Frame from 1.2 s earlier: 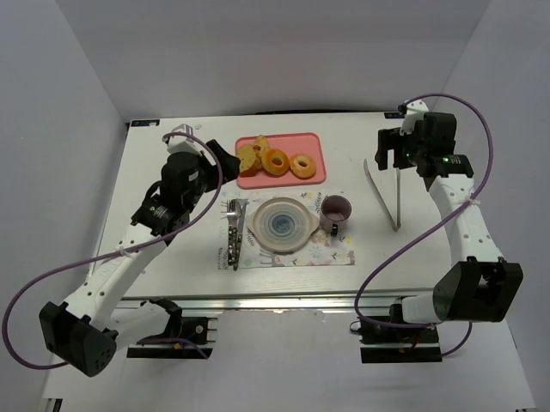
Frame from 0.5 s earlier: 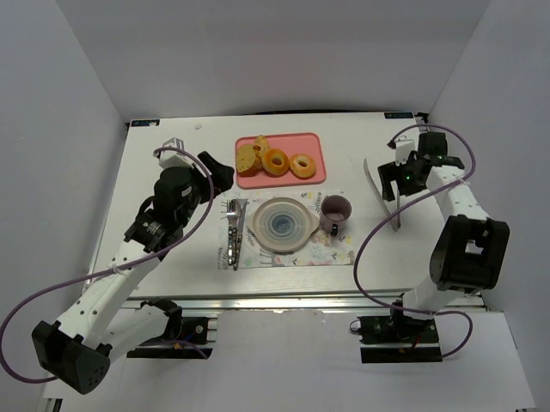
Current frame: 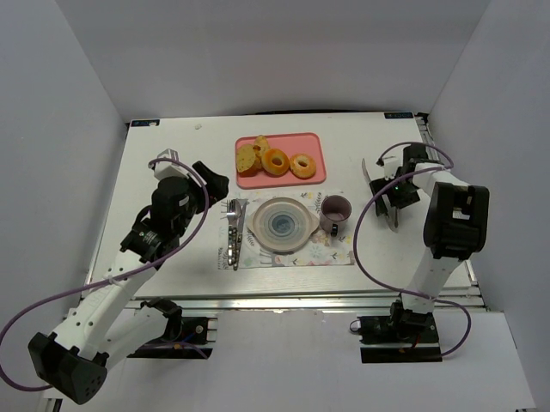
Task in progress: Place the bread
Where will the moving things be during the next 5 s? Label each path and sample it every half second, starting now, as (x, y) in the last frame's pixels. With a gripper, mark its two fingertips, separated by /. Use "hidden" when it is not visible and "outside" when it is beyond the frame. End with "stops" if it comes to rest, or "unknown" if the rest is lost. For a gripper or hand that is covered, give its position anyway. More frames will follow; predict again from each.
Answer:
bread slice: (247, 160) (247, 160) (247, 160) (247, 160) (247, 160) (247, 160) (247, 159) (247, 159) (245, 157) (243, 154) (239, 140)
metal tongs: (384, 194) (385, 191) (387, 185) (364, 149) (303, 156) (286, 171) (281, 174) (280, 174) (280, 172) (279, 168) (278, 157)
robot's left gripper: (203, 190)/(226, 178) (205, 191)/(228, 179) (205, 192)/(227, 179) (203, 192)/(226, 179) (197, 195)/(220, 181) (193, 196)/(215, 181) (193, 197)/(215, 182) (190, 199)/(211, 183) (187, 201)/(208, 186) stops
robot's right gripper: (378, 214)/(399, 207) (378, 199)/(397, 195) (385, 195)/(388, 194) (368, 157)/(380, 152) (300, 158)/(307, 152) (285, 180)/(289, 170) (284, 182)/(284, 169) (285, 170)/(282, 157) (287, 173)/(282, 161) (284, 161)/(284, 161) (284, 153)/(284, 151)

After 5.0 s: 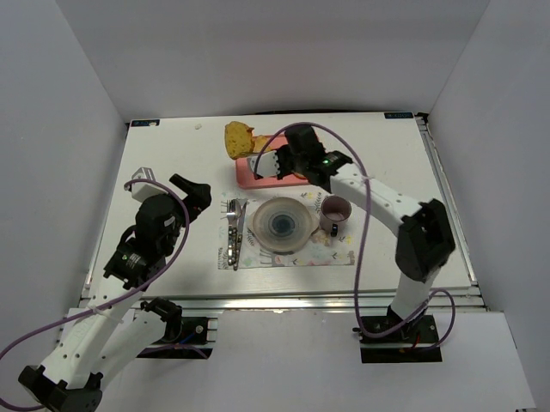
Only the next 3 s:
bread slice: (239, 140) (263, 193) (280, 216) stops
metal tongs: (278, 157) (302, 204) (316, 222) (325, 215) (368, 196) (394, 187) (390, 194)
robot's right gripper: (285, 153)/(284, 151) (318, 215)/(317, 213) (323, 232)/(323, 218) (320, 219)/(321, 207) (374, 178)/(381, 174) (385, 195)/(400, 195) (381, 199)/(404, 199)

